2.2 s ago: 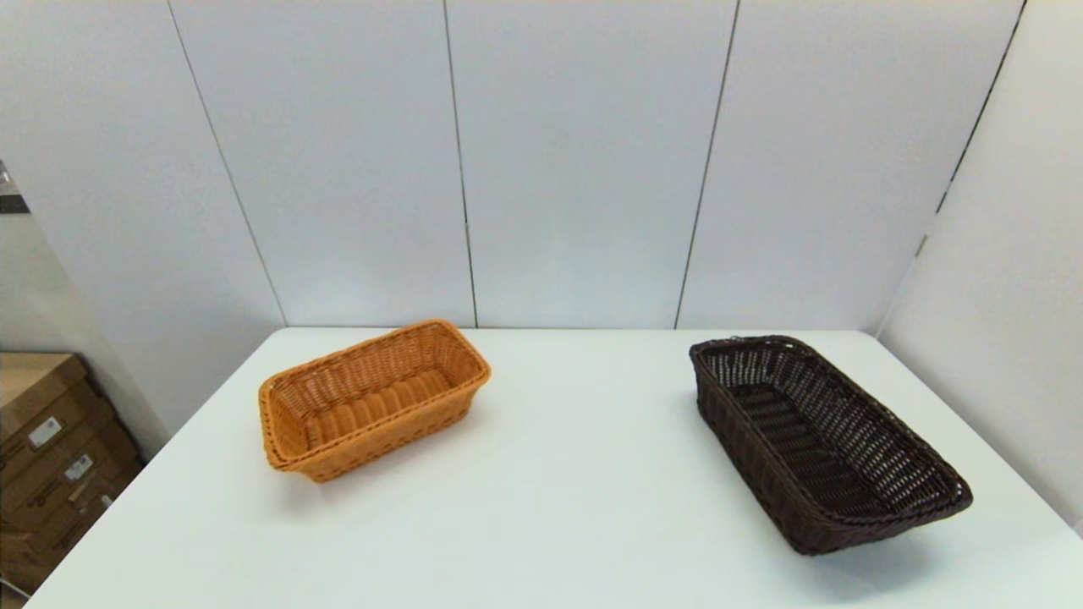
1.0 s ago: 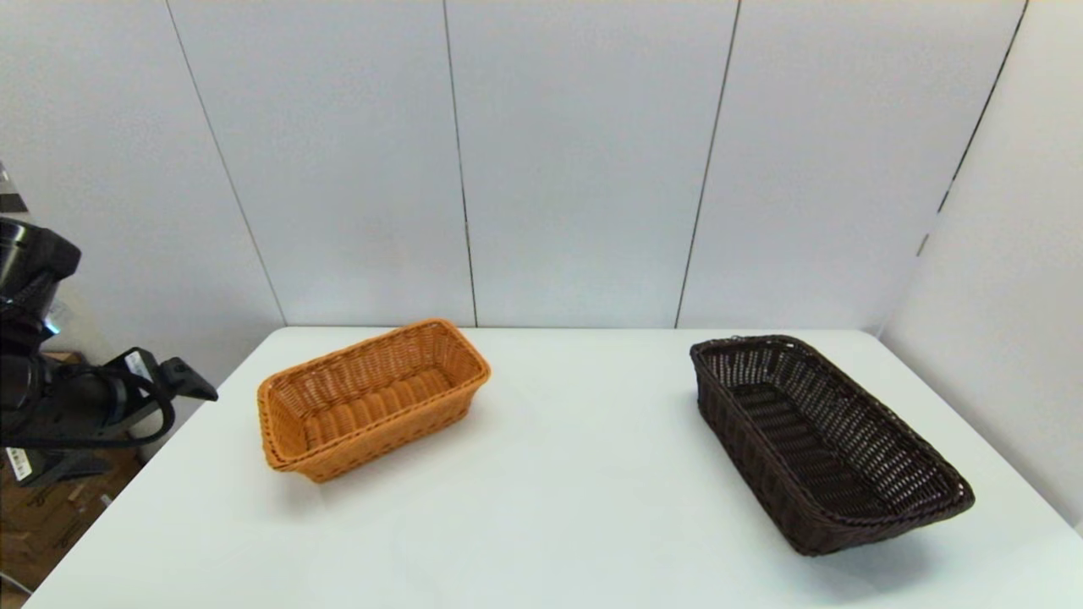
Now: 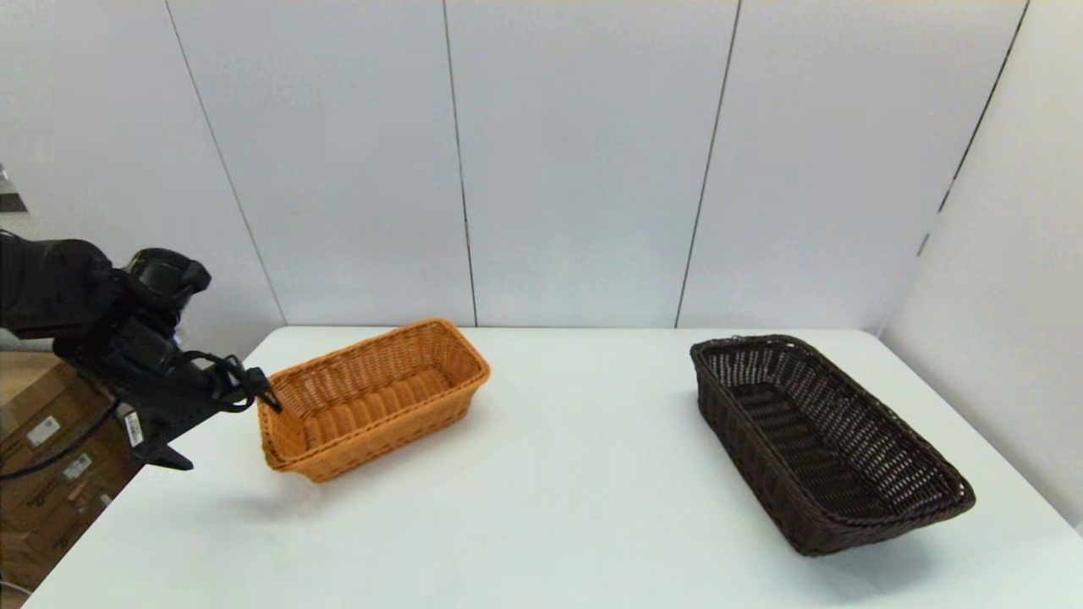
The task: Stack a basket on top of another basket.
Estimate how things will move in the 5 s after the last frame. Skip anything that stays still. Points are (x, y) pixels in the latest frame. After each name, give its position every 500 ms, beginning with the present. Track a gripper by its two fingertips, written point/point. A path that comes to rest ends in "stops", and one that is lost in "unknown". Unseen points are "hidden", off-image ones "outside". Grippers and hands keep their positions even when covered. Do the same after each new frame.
orange wicker basket: (376, 401) (376, 401) (376, 401) (376, 401) (382, 391) (398, 372) (438, 375) (497, 440) (511, 450) (523, 460) (531, 474)
robot's left gripper: (189, 459)/(271, 407) (222, 453)/(296, 406) (253, 464)/(324, 422) (273, 461)/(311, 439) (295, 443)/(304, 437) (304, 416)/(312, 409) (347, 417)/(356, 411) (375, 457)/(385, 456) (392, 470)/(402, 469) (409, 470)/(419, 468) (412, 478)/(426, 476)

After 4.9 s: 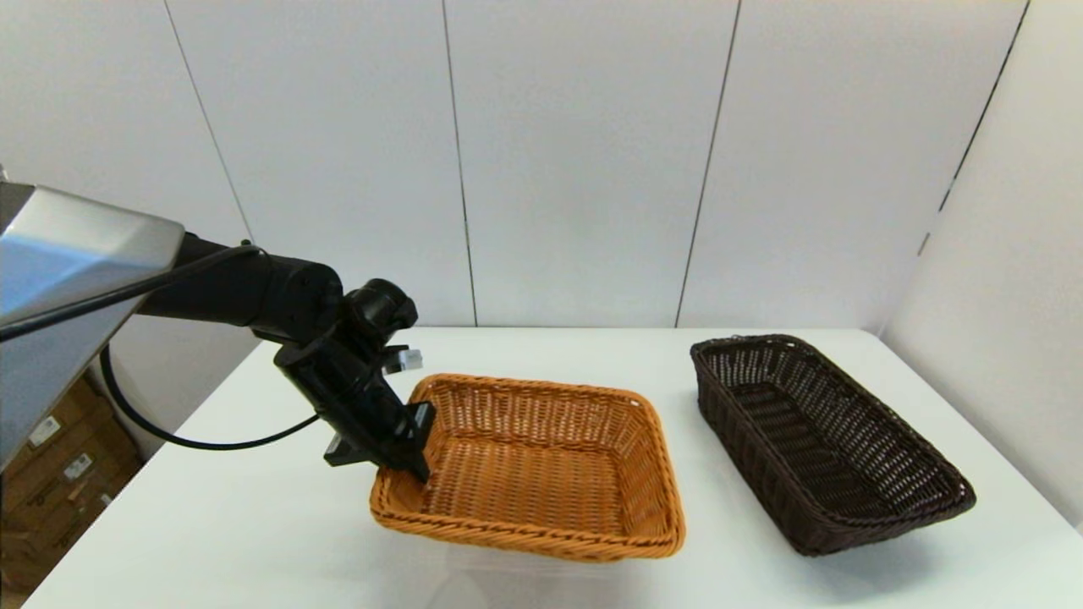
orange wicker basket: (528, 469) (538, 488) stops
robot's left gripper: (414, 476)/(424, 474) (397, 483)/(441, 477) (368, 468)/(433, 458) (264, 439)/(340, 429) (106, 450)/(203, 440) outside/(83, 549) outside outside outside outside outside

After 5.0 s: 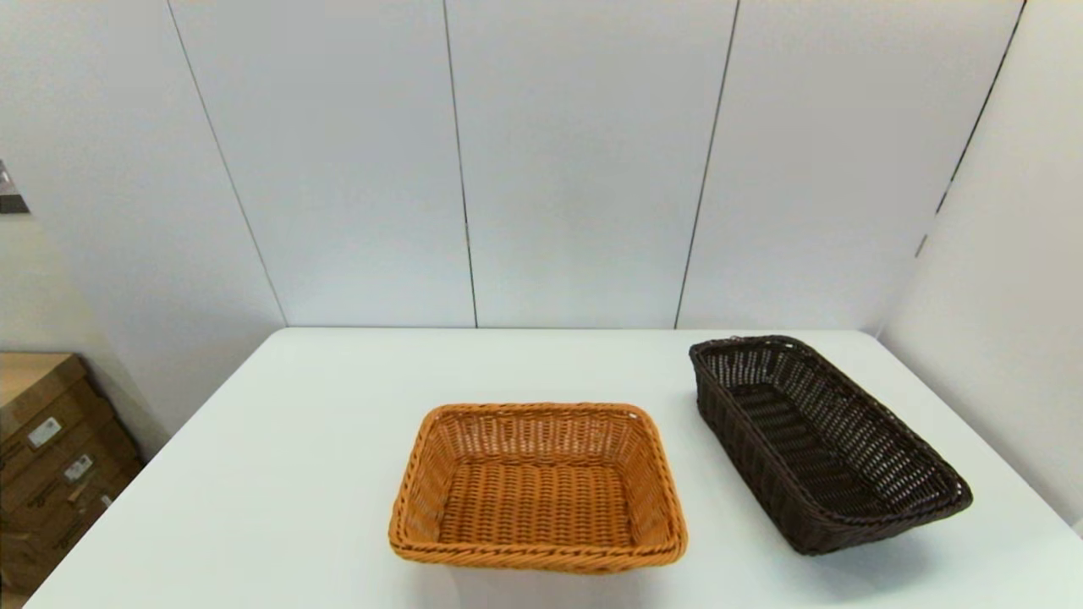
robot's right gripper: outside outside outside outside outside (967, 445)/outside (914, 438)/(1027, 518) (901, 481)/(1007, 567) (878, 495)/(980, 579) (850, 502)/(946, 585) (836, 503)/(928, 585)

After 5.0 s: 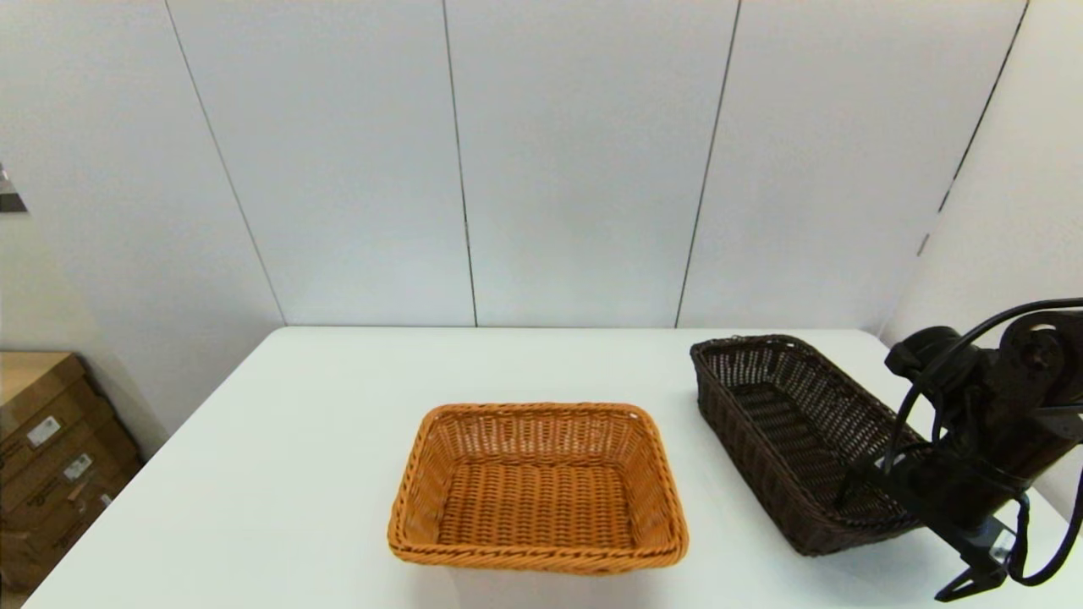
dark brown wicker basket: (819, 445) (819, 445) (819, 445) (817, 444) (814, 443) (834, 399) (823, 365) (742, 368) (652, 391) (606, 404) (560, 418)
robot's right gripper: (836, 503)/(928, 585) (830, 502)/(919, 584) (846, 527)/(890, 568) (855, 545)/(867, 557) (880, 514)/(890, 526) (892, 473)/(899, 485) (902, 447)/(909, 460) (845, 454)/(855, 465) (762, 443)/(773, 451) (702, 444)/(713, 449) (670, 448)/(681, 453)

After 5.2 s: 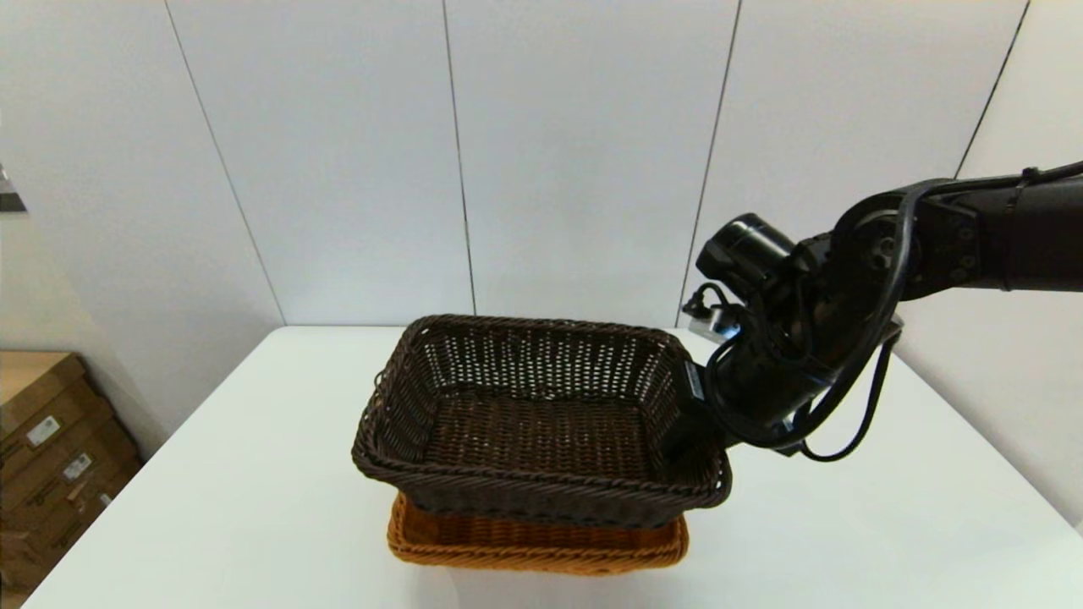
dark brown wicker basket: (541, 423) (532, 427) (526, 429) (535, 429) (535, 437) (534, 446) (534, 454) stops
robot's right gripper: (660, 453)/(671, 457) (642, 456)/(653, 460) (639, 451)/(650, 455) (646, 452)/(656, 455) (647, 458)/(657, 461) (645, 462)/(655, 465) (634, 461)/(672, 473) (622, 417)/(686, 440) (674, 350)/(751, 390) (929, 312)/(991, 384) outside

